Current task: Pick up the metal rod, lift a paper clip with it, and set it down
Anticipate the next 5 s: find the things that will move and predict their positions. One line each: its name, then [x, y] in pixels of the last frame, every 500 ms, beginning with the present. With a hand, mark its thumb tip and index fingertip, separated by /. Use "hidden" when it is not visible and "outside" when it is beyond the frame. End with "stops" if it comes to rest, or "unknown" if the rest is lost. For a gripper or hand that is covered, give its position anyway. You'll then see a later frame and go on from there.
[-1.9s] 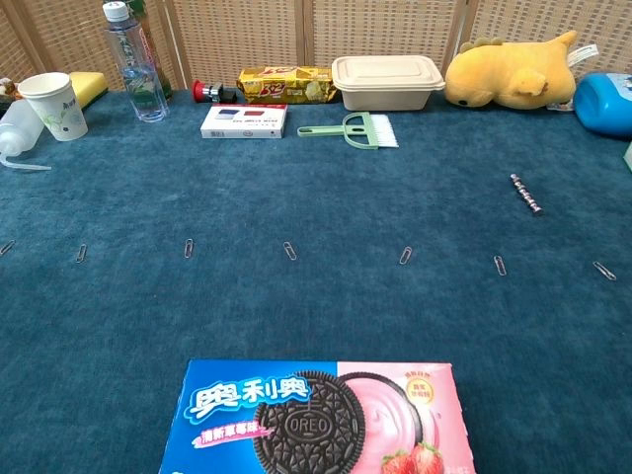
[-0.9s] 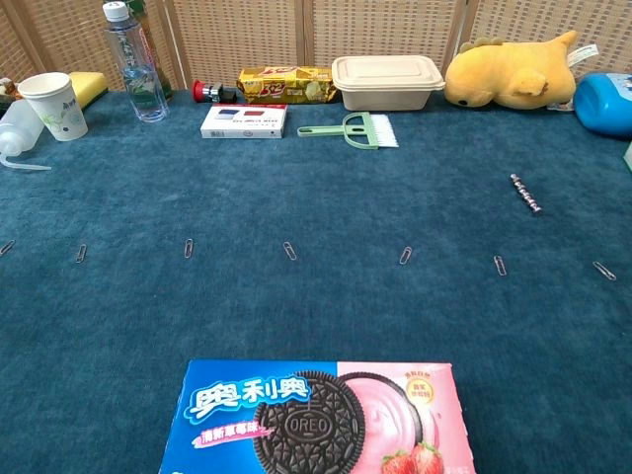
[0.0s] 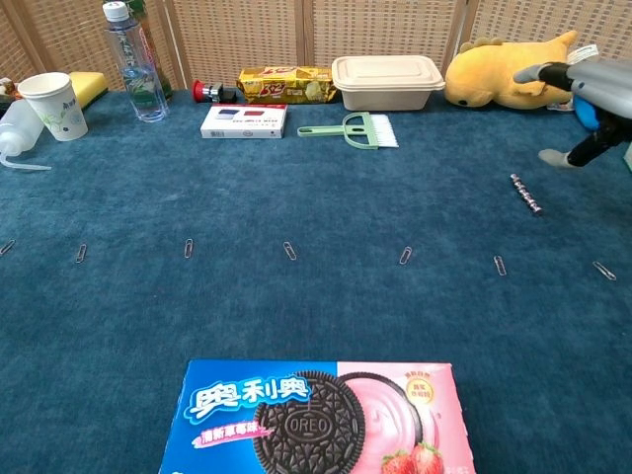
five-fingered robot hand: [540, 154]/[515, 78] [537, 178]/[508, 109] [533, 197]/[499, 127] [535, 205]/[498, 139] [533, 205]/[495, 140] [520, 201]/[482, 136] [525, 205]/[489, 141] [538, 203]/[503, 139] [548, 195]/[514, 132] [548, 188]/[515, 126] [529, 169]/[496, 102]

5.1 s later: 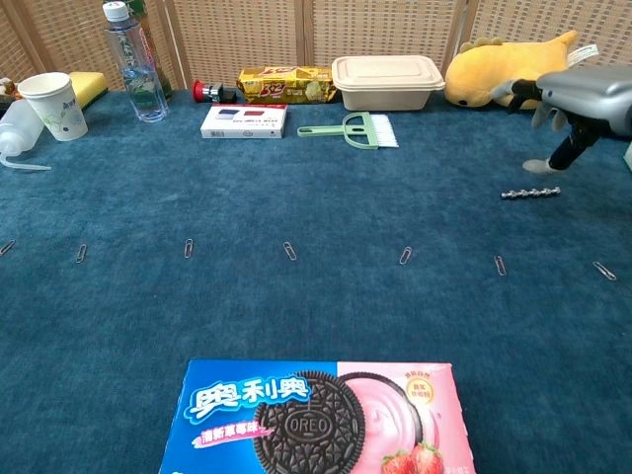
five-fingered robot hand: [524, 165]/[492, 96] [520, 159]/[489, 122] [519, 186]/[491, 159] [501, 189]/[495, 183] [493, 183]/[489, 178] [499, 189]/[493, 181] [503, 192]/[497, 185] [505, 194]/[501, 188] [508, 196]/[505, 191] stops

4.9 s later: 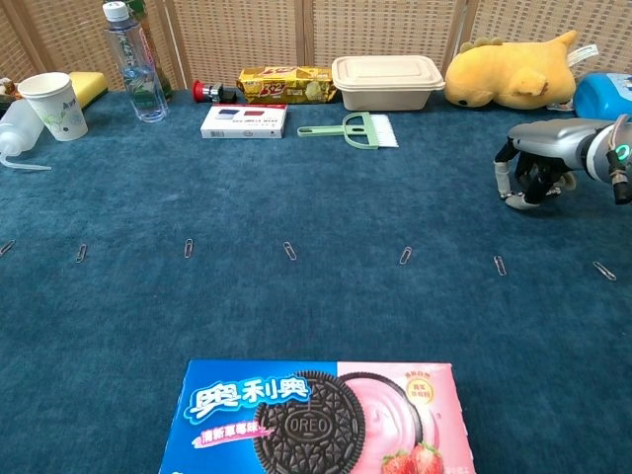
beaded metal rod: [531, 194] [531, 192] [512, 184] [473, 189] [416, 188] [351, 199] [314, 216] [308, 224] [302, 225] [294, 224] [319, 198]
metal paper clip: [289, 251] [289, 251] [289, 251] [289, 251] [289, 251] [289, 251] [289, 251] [289, 251] [289, 251] [289, 249] [316, 226]
five-fingered robot hand: [507, 199]/[505, 194] [508, 195]/[507, 189] [497, 177]/[496, 171] [463, 175]/[461, 169] [408, 169]/[405, 164] [342, 180]/[338, 175] [305, 199]/[302, 194] [297, 209]/[295, 203] [290, 210]/[289, 204] [282, 208]/[281, 202] [309, 181]/[308, 175]

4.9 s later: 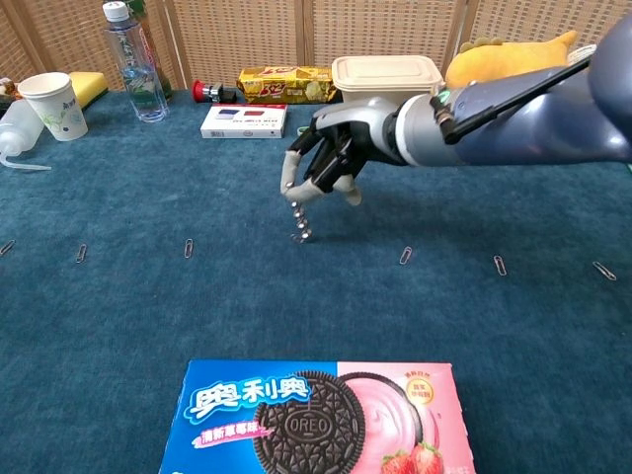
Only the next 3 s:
beaded metal rod: [298, 210] [375, 164] [427, 145] [423, 172] [415, 182] stops
metal paper clip: [297, 238] [370, 195] [428, 175] [444, 191] [438, 189] stops
five-fingered robot hand: [287, 194]/[286, 188] [368, 146]/[368, 140] [430, 120]/[425, 108] [453, 119]/[439, 87] [495, 84]/[497, 41] [546, 67]/[558, 37] outside

